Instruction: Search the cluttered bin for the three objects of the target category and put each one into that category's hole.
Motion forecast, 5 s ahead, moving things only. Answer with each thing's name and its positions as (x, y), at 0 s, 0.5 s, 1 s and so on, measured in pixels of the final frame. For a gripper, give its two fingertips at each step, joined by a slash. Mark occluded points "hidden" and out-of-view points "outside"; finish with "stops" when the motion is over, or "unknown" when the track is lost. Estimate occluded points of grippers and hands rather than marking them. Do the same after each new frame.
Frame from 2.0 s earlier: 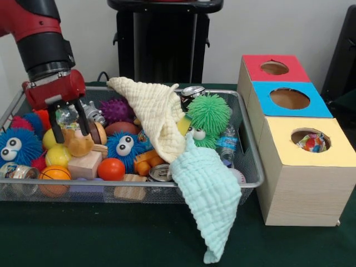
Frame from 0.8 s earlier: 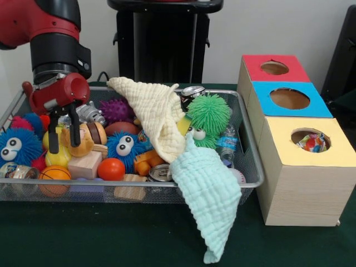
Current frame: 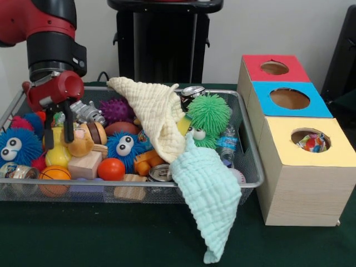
gripper: (63, 143)/(48, 148) (62, 131)/(48, 135) (89, 124)/(73, 126) (95, 117)/(80, 117) (86, 114)/(71, 113) (70, 118)/(54, 116) (54, 121)/(39, 118) (53, 124)/(38, 121) (62, 130)/(47, 129) (75, 134)/(60, 135) (93, 134)/(80, 135)

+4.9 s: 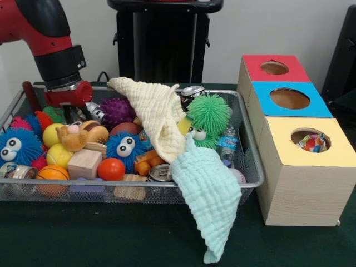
colorful crumpled paper: hidden hidden hidden (110, 112) (107, 106) (101, 100) (93, 90) (96, 80) (123, 72) (150, 72) (172, 75)
gripper: (90, 134)/(77, 134) (93, 137)/(93, 137) (95, 137)/(95, 137) (96, 117)/(96, 117) (92, 106)/(92, 106) (86, 100)/(86, 100) (77, 87)/(77, 87) (82, 70)/(82, 70) (110, 63)/(110, 63) (143, 64)/(143, 64) (159, 67)/(159, 67)

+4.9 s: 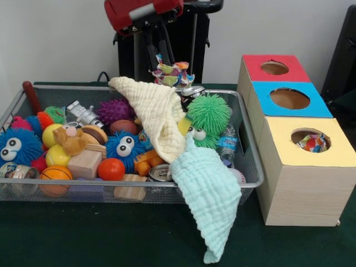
colorful crumpled paper: (172, 75) (170, 76) (164, 77) (164, 76) (175, 77) (198, 83) (223, 91) (246, 99) (263, 113) (280, 131) (301, 148)
gripper: (158, 67)/(158, 67) (152, 68)/(152, 68) (147, 69)/(147, 69) (145, 69)/(145, 69) (156, 64)/(156, 64) (186, 73)/(186, 73) (209, 84)/(209, 84) (228, 90)/(228, 90) (249, 101)/(249, 101) (261, 121)/(261, 121) (285, 139)/(285, 139)

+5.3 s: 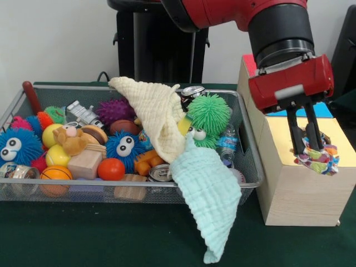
colorful crumpled paper: (318, 159) (320, 166) (321, 164) (329, 150) (336, 141) (330, 149) (328, 152) (329, 150) (328, 150) (328, 149) (327, 146)
gripper: (302, 151)/(302, 151) (305, 159)/(305, 159) (303, 160)/(303, 160) (311, 142)/(311, 142) (321, 132)/(321, 132) (315, 147)/(315, 147) (316, 150)/(316, 150) (316, 149)/(316, 149) (316, 149)/(316, 149) (313, 152)/(313, 152) (314, 148)/(314, 148)

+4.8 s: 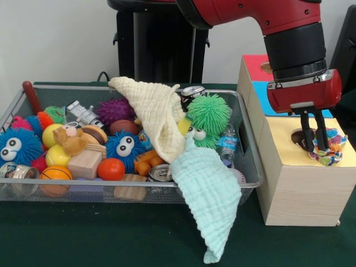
colorful crumpled paper: (328, 148) (326, 144) (322, 141) (319, 136) (314, 126) (314, 126) (314, 131) (314, 140) (313, 142) (311, 138) (311, 137)
gripper: (314, 150)/(314, 150) (312, 146)/(312, 146) (307, 145)/(307, 145) (305, 142)/(305, 142) (303, 129)/(303, 129) (302, 132)/(302, 132) (302, 146)/(302, 146) (302, 160)/(302, 160) (302, 161)/(302, 161) (315, 161)/(299, 161) (315, 160)/(299, 160)

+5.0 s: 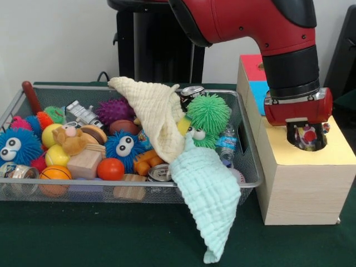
colorful crumpled paper: (311, 137) (312, 139) (310, 138) (310, 135) (310, 135) (310, 137) (310, 138) (310, 142) stops
gripper: (315, 160)/(299, 160) (298, 159)/(298, 159) (298, 158)/(298, 158) (299, 154)/(299, 154) (296, 152)/(296, 152) (296, 153)/(296, 153) (295, 151)/(295, 151) (296, 167)/(296, 167) (297, 169)/(297, 169) (300, 169)/(298, 169) (302, 172)/(298, 172)

